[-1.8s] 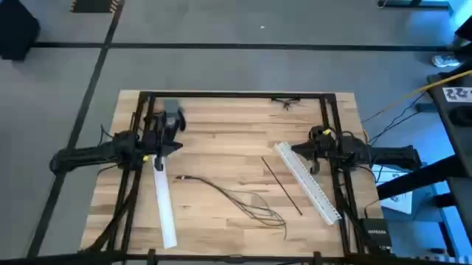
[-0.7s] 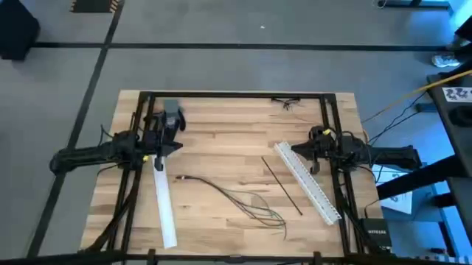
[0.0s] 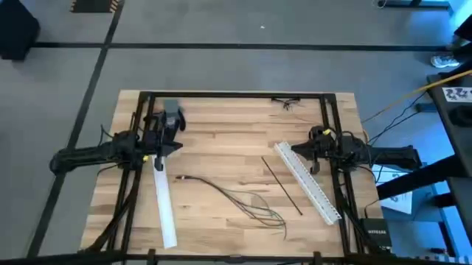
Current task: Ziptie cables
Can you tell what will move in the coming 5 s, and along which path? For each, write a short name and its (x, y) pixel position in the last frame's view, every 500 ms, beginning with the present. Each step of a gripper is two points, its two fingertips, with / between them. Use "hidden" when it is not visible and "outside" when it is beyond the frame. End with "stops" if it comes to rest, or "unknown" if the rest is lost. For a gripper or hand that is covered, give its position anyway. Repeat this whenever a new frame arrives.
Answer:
left gripper: (183, 146)/(183, 144) (183, 146)/(183, 144) (183, 146)/(183, 144) (183, 146)/(183, 144) (183, 146)/(183, 144) (183, 146)/(183, 144) (181, 144)/(181, 142) (182, 137)/(182, 135) (184, 133)/(184, 132) stops
right gripper: (291, 147)/(291, 149) (291, 147)/(291, 149) (291, 147)/(291, 149) (291, 147)/(291, 149) (291, 147)/(291, 149) (291, 147)/(291, 149) (291, 146)/(291, 147) (299, 132)/(299, 135) (291, 127)/(289, 132) (279, 150)/(278, 159) (279, 182)/(280, 193)

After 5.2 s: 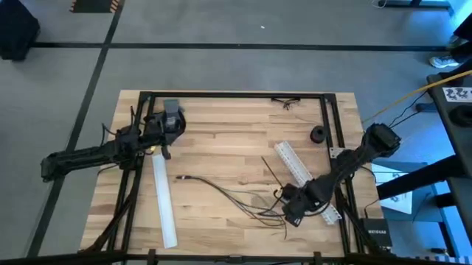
black zip tie: (282, 186) (282, 186) (276, 186) (265, 184) (263, 184) (264, 184) (259, 180) (253, 176) (233, 175) (224, 176) (226, 176)
left gripper: (184, 132)/(184, 130) (184, 132)/(184, 130) (185, 130)/(185, 128) (188, 133)/(188, 131) (195, 140)/(195, 139) (197, 142)/(197, 141) (198, 141)/(198, 139) (198, 139)/(198, 138) (218, 148)/(218, 144) (233, 160)/(234, 154) (238, 162)/(239, 158)
right gripper: (283, 192)/(285, 203) (283, 194)/(287, 202) (284, 191)/(285, 196) (279, 188)/(280, 193) (278, 188)/(278, 193) (279, 188)/(279, 192) (275, 182)/(275, 184) (270, 173)/(269, 174) (258, 162)/(257, 163) (249, 157)/(248, 158) (245, 155)/(245, 156)

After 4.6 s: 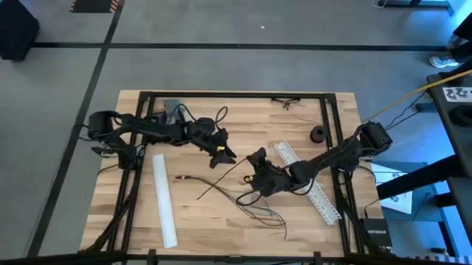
black zip tie: (223, 177) (226, 176) (229, 176) (231, 172) (232, 167) (233, 165) (233, 165) (236, 162) stops
left gripper: (236, 163)/(237, 157) (238, 162)/(239, 158) (240, 161)/(242, 159) (241, 158)/(243, 156) (243, 154)/(244, 152) (243, 153)/(244, 151) (243, 154)/(244, 152) (243, 150)/(243, 149) stops
right gripper: (247, 156)/(246, 158) (245, 155)/(244, 156) (243, 153)/(242, 155) (241, 159)/(239, 160) (240, 166)/(236, 168) (235, 169)/(231, 171) (230, 170)/(226, 172) (229, 174)/(229, 175) (237, 170)/(237, 172) (232, 172)/(232, 173) (232, 171)/(232, 172)

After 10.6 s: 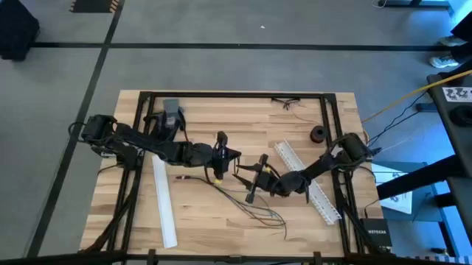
black zip tie: (237, 163) (234, 177) (231, 186) (231, 186) (230, 188) (226, 195) (226, 187) (225, 180) (225, 179) (225, 178) (228, 173)
left gripper: (241, 155)/(241, 153) (238, 170)/(239, 169) (237, 180)/(238, 178) (237, 180)/(237, 178) (236, 182)/(237, 180) (233, 188)/(234, 186) (232, 180)/(233, 179) (232, 173)/(232, 172) stops
right gripper: (236, 166)/(232, 174) (251, 163)/(247, 169) (238, 159)/(236, 164) (235, 166)/(234, 170) (236, 166)/(235, 169) (239, 162)/(238, 165) (236, 168)/(235, 173) (233, 174)/(232, 182) (230, 173)/(229, 179) (231, 174)/(231, 177) (238, 163)/(238, 165)

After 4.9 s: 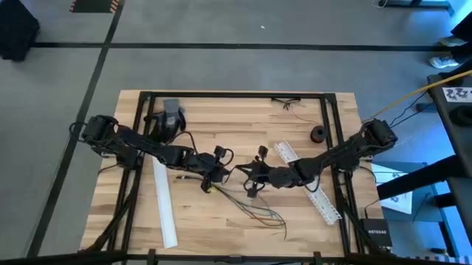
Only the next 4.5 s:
black zip tie: (226, 175) (229, 167) (224, 170) (231, 169) stops
right gripper: (235, 166)/(235, 167) (248, 157)/(248, 158) (249, 159)/(249, 162) (239, 171)/(237, 178) (238, 167)/(237, 172) (236, 164)/(236, 166) (235, 167)/(235, 169) stops

